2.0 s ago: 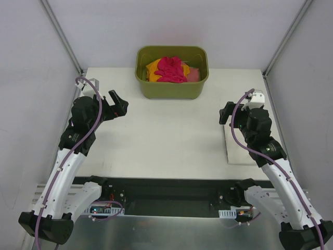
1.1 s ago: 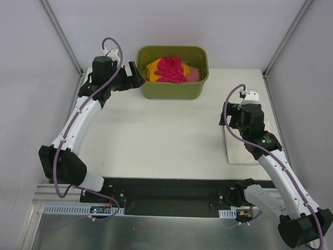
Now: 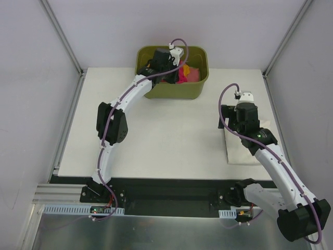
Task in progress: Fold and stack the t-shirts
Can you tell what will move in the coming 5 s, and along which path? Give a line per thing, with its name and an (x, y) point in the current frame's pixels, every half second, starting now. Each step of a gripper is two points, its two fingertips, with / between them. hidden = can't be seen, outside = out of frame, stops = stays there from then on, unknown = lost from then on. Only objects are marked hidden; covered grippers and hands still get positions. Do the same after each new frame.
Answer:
magenta t-shirt: (171, 70) (167, 72) (163, 81) (156, 133) (163, 137) (163, 137) (163, 137) (162, 138) (161, 139) (160, 136) (154, 120)
robot's left gripper: (178, 78)/(178, 79) (177, 41)/(178, 41) (148, 15)/(148, 16) (177, 96)/(190, 101) (143, 116)/(160, 116) (123, 145)/(138, 137) (123, 148)/(138, 140) (126, 151)/(140, 143) (138, 141)/(141, 140) (133, 124)/(133, 124) (88, 90)/(88, 90)
robot's right gripper: (221, 119)/(241, 119) (224, 117)/(244, 118) (227, 116)/(247, 119) (227, 121)/(247, 123) (204, 130)/(222, 126) (157, 143)/(165, 135) (161, 143)/(161, 143) (169, 134)/(169, 134) (178, 135)/(178, 135) (191, 123)/(191, 123) (225, 99)/(225, 99)

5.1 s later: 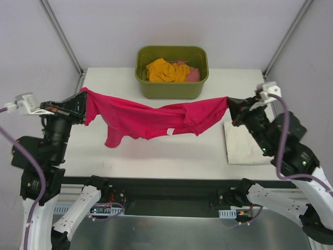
magenta t-shirt: (153, 117) (151, 107) (145, 81) (177, 122) (185, 137) (184, 137) (180, 136) (180, 134) stops
robot's left gripper: (84, 90)/(84, 89) (67, 75)/(67, 75) (78, 49)/(79, 49) (141, 144)/(151, 140) (134, 127)/(150, 122) (112, 135)/(126, 124) (113, 137)/(123, 127) (120, 130)/(120, 130) stops
robot's right gripper: (227, 98)/(227, 98) (241, 82)/(241, 82) (216, 56)/(216, 56) (243, 87)/(248, 87) (213, 110)/(232, 109) (195, 149)/(211, 150) (192, 138)/(208, 141) (198, 130)/(215, 131) (182, 151)/(197, 142) (180, 184)/(187, 175) (189, 173)/(190, 172)

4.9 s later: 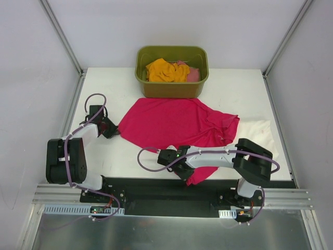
magenta t-shirt: (182, 133) (179, 126) (175, 102) (171, 108) (164, 141) (168, 150) (168, 149) (167, 152) (159, 125) (166, 141) (151, 143)
robot's left gripper: (119, 132)/(119, 132) (121, 127)/(121, 127) (113, 74)/(114, 73) (64, 67)/(64, 67) (83, 59)/(83, 59) (123, 97)/(123, 97) (125, 100)/(125, 100) (120, 104)/(121, 104) (93, 78)/(93, 78) (40, 90)/(40, 90) (74, 53)/(75, 53)
robot's right gripper: (188, 176)/(189, 176) (202, 144)/(202, 144) (231, 92)/(231, 92) (302, 94)/(302, 94) (260, 77)/(260, 77) (215, 98)/(215, 98) (210, 103)/(211, 102) (209, 114)/(209, 114) (234, 96)/(234, 96) (289, 129)/(289, 129) (250, 87)/(250, 87)

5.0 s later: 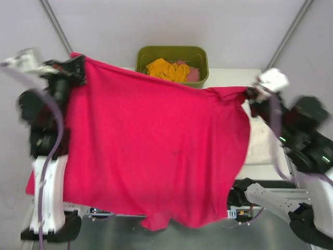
magenta t-shirt: (150, 143) (156, 143) (160, 141) (156, 124) (156, 91) (163, 129) (162, 140) (164, 148) (163, 151) (162, 155) (162, 156)
robot's left gripper: (82, 54)/(83, 54) (118, 101)/(118, 101) (117, 95)/(117, 95) (99, 71)/(100, 71) (62, 58)/(62, 58) (48, 71)/(49, 71) (103, 69)/(103, 69) (123, 102)/(123, 101) (121, 101)/(121, 101) (113, 116)/(114, 116) (101, 120)/(116, 110)
robot's right gripper: (243, 87)/(244, 87) (209, 104)/(209, 104) (211, 101)/(211, 101) (223, 85)/(223, 85) (262, 70)/(262, 70) (296, 99)/(296, 99) (235, 82)/(236, 82) (212, 107)/(213, 107) (212, 110)/(212, 110) (201, 143)/(203, 142) (192, 152)/(208, 145)

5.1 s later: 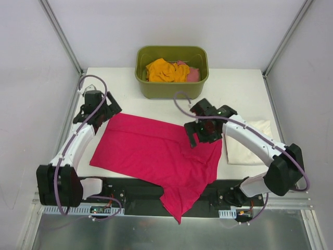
magenta t-shirt: (162, 156) (163, 156) (163, 152) (162, 144) (163, 139) (163, 139) (163, 139) (163, 139) (163, 139) (163, 138) (163, 136)
robot's left gripper: (104, 117)/(119, 108) (120, 121)/(133, 112) (112, 122)/(123, 111) (111, 117)/(121, 105) (110, 115)/(120, 102) (109, 136)/(120, 123) (97, 151)/(108, 136) (96, 161)/(102, 153) (99, 155)/(100, 155) (99, 154)/(99, 154) (99, 149)/(99, 149)
robot's right gripper: (192, 147)/(209, 142) (195, 132)/(210, 137) (198, 133)/(213, 138) (196, 111)/(210, 116) (199, 111)/(213, 114) (200, 152)/(217, 154) (182, 184)/(195, 172) (185, 192)/(196, 180) (186, 193)/(195, 182) (192, 191)/(194, 188) (199, 172)/(199, 172)

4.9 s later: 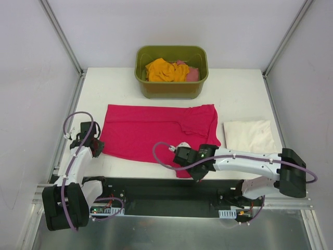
magenta t-shirt: (163, 136) (163, 131) (162, 127) (162, 126) (162, 125) (161, 125) (160, 124) (160, 124) (160, 124) (161, 125) (164, 137)
robot's left gripper: (99, 150)/(99, 150) (100, 139)/(100, 138) (101, 128)/(101, 128) (98, 128)/(109, 114) (101, 125)/(112, 111) (108, 132)/(120, 119) (107, 133)/(119, 121) (105, 133)/(117, 121) (105, 129)/(117, 116) (108, 132)/(120, 119) (108, 154)/(119, 140)
robot's right gripper: (198, 176)/(198, 176) (203, 144)/(203, 144) (204, 123)/(204, 123) (197, 108)/(202, 103) (200, 125)/(211, 119) (204, 137)/(211, 138) (210, 126)/(211, 127) (211, 136)/(219, 135) (194, 124)/(209, 125) (189, 130)/(203, 133) (193, 135)/(208, 137)

